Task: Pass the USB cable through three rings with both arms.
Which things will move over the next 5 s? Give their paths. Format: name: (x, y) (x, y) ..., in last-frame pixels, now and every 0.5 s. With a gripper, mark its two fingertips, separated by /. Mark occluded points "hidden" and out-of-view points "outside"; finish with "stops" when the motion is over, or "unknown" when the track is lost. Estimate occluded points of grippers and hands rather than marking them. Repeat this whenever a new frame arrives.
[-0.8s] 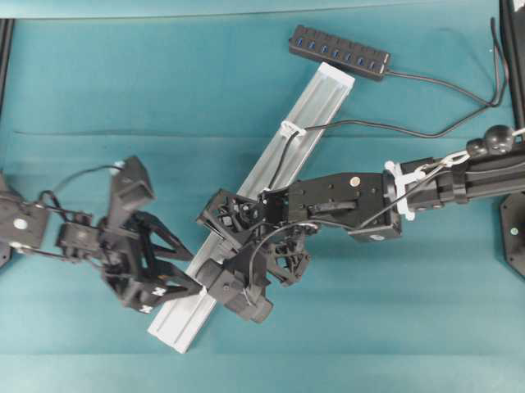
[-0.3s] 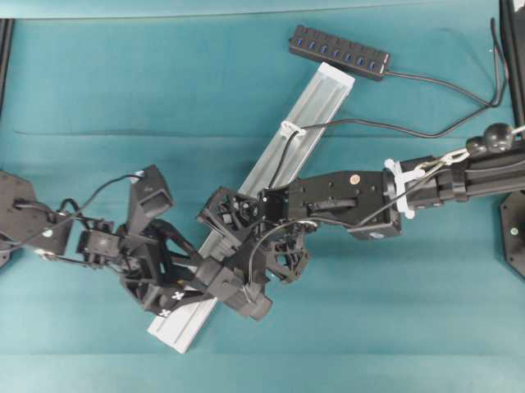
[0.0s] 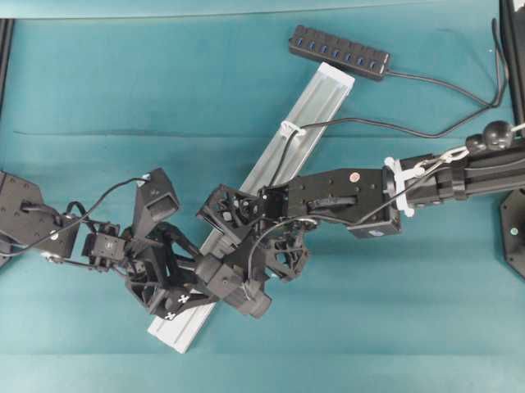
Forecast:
black USB cable: (374, 124) (374, 124) (374, 124) (374, 124) (372, 124) (369, 124) (358, 123) (341, 121) (326, 122) (321, 122) (319, 122)
robot's left gripper: (211, 262)/(224, 298) (213, 267)/(223, 295) (219, 278)/(221, 285) (217, 279)/(219, 284) (214, 280)/(216, 284) (209, 281)/(211, 286) (202, 292)/(203, 295) (180, 301)/(181, 305) (154, 303)/(155, 307) (151, 302)/(153, 306) (150, 302)/(151, 306)
robot's right gripper: (227, 254)/(222, 251) (226, 253)/(222, 249) (227, 254)/(223, 250) (228, 254)/(223, 250) (250, 265)/(215, 236) (248, 261)/(213, 223) (251, 250)/(220, 208) (271, 234)/(241, 190) (288, 226)/(265, 179) stops

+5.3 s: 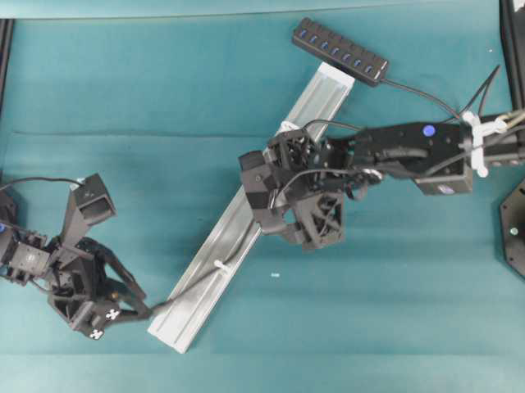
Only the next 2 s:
robot's left gripper: (147, 293)/(155, 315) (153, 282)/(162, 320) (145, 232)/(135, 284) (110, 191)/(95, 252) (84, 147)/(72, 214)
robot's right gripper: (278, 233)/(262, 183) (267, 231)/(263, 175) (301, 209)/(301, 147) (370, 201)/(369, 136) (426, 204)/(422, 136)

